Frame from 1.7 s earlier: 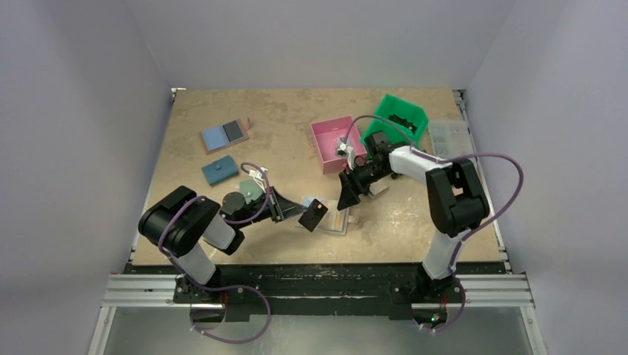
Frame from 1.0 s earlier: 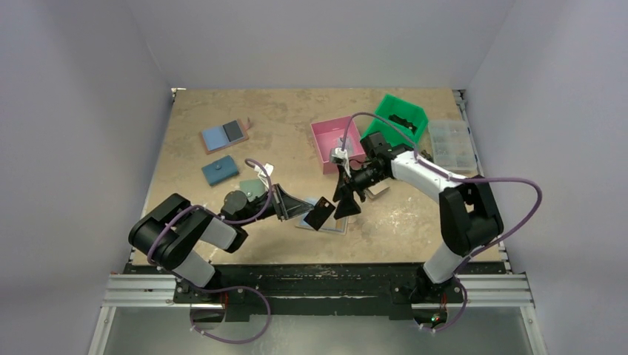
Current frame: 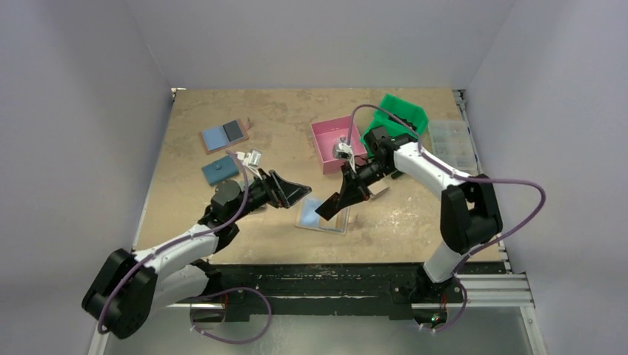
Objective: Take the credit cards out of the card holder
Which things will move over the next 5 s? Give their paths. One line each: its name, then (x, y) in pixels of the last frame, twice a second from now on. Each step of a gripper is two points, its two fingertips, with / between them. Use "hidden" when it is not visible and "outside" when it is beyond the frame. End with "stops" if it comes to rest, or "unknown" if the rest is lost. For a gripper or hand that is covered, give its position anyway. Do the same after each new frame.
black credit card: (330, 206) (355, 182) (376, 164) (388, 141) (399, 115) (403, 107) (400, 113) (400, 121) stops
robot's left gripper: (297, 185)/(310, 188) (272, 160)/(297, 161) (259, 168)/(287, 175) (249, 180)/(277, 188) (248, 181)/(276, 190) (246, 180)/(275, 188) (245, 179)/(273, 188) (251, 179)/(278, 189) (272, 184)/(293, 194) (294, 205)/(305, 204) (309, 214)/(316, 213)
robot's right gripper: (337, 206)/(337, 206) (362, 183)/(362, 182) (383, 167)/(383, 167) (391, 143)/(392, 143) (402, 119)/(402, 118) (404, 111)/(405, 111) (400, 114)/(402, 115) (411, 115)/(425, 117) (395, 136)/(415, 121) (354, 195)/(356, 188) (341, 210)/(341, 209)

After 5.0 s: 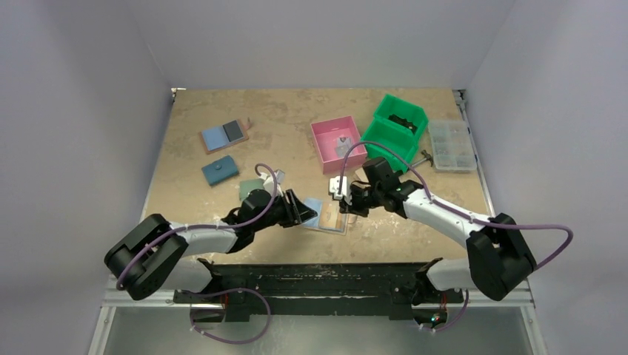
orange credit card: (333, 216) (333, 216) (333, 216) (333, 216) (332, 217) (329, 220) (327, 223) (325, 224) (323, 224) (322, 227) (320, 228)
robot's right gripper: (340, 211)/(340, 210) (335, 215)/(335, 213) (336, 215)/(336, 214) (334, 216)/(334, 215) (332, 215)/(332, 214) (336, 220)/(335, 198) (339, 230)/(337, 210) (338, 226)/(337, 221) stops

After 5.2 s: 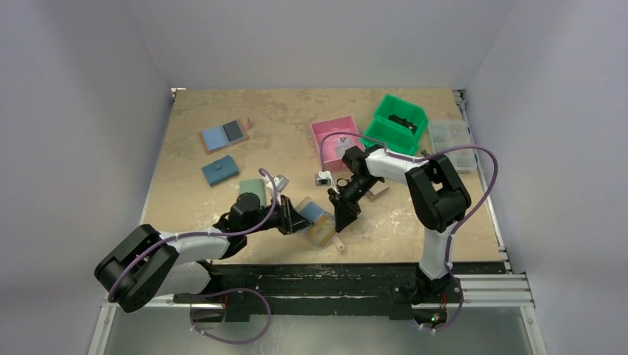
robot's left gripper: (311, 221)/(313, 222) (314, 213)/(318, 216) (309, 216)/(316, 221) (316, 214)/(327, 225) (314, 215)/(328, 229) (313, 213)/(326, 226) (303, 206)/(314, 213) (309, 211)/(319, 217) (309, 211)/(316, 215) (308, 212)/(310, 213) (308, 208)/(312, 210)
robot's right gripper: (337, 230)/(336, 227) (337, 229)/(337, 226) (340, 219)/(343, 211) (344, 205)/(347, 195) stops

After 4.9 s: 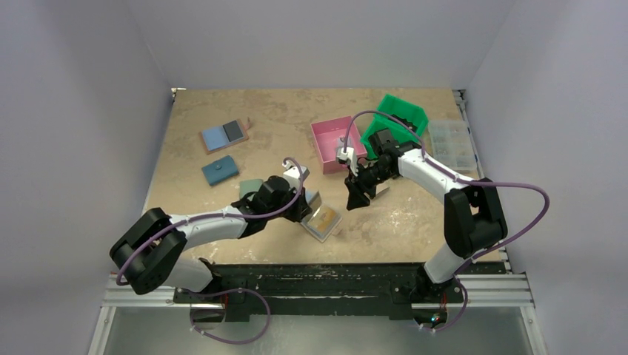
beige card holder with blue sleeves: (318, 218) (318, 218) (318, 217) (315, 213) (314, 203) (316, 199) (315, 200) (317, 199) (320, 197) (323, 193) (325, 195)
orange credit card: (323, 222) (323, 222) (323, 221) (319, 215) (315, 202) (319, 199) (318, 200) (321, 199) (324, 197) (329, 193) (331, 195)
robot's left gripper: (309, 209)/(311, 209) (304, 211)/(311, 214) (302, 203)/(308, 205) (302, 203)/(303, 203) (304, 197)/(305, 197) (310, 196)/(310, 196) (309, 196)/(310, 196) (313, 196)/(314, 196) (316, 195)/(316, 195) (322, 191)/(322, 191) (317, 193)/(319, 192)
robot's right gripper: (347, 208)/(349, 198) (347, 208)/(349, 198) (348, 209)/(349, 199) (343, 214)/(342, 204) (331, 215)/(332, 208) (325, 203)/(325, 202) stops

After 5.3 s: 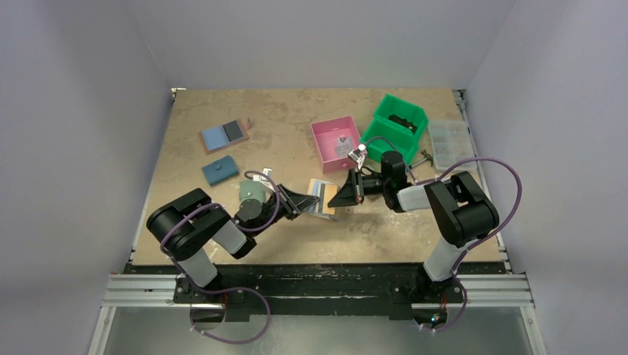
beige card holder with blue sleeves: (325, 199) (325, 203) (330, 210) stops
robot's left gripper: (318, 198)/(319, 197) (313, 203)/(313, 203) (306, 217)/(307, 217) (315, 210)/(316, 209) stops

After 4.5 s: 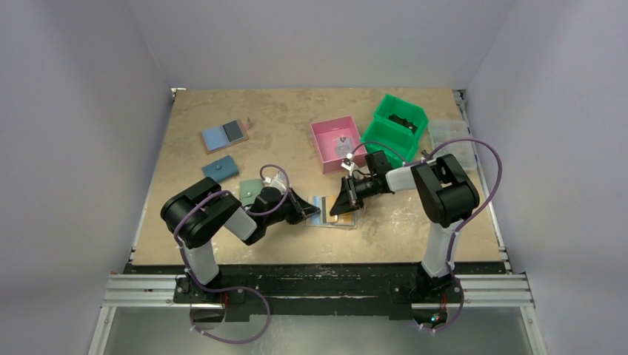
robot's left gripper: (317, 210)/(318, 209) (315, 211)/(316, 211) (312, 212)/(316, 209) (289, 204)/(307, 198) (302, 214)/(316, 210) (308, 211)/(319, 206) (308, 205)/(318, 202) (317, 206)/(325, 204) (319, 210)/(328, 208) (324, 209)/(327, 208) (321, 210)/(322, 210)

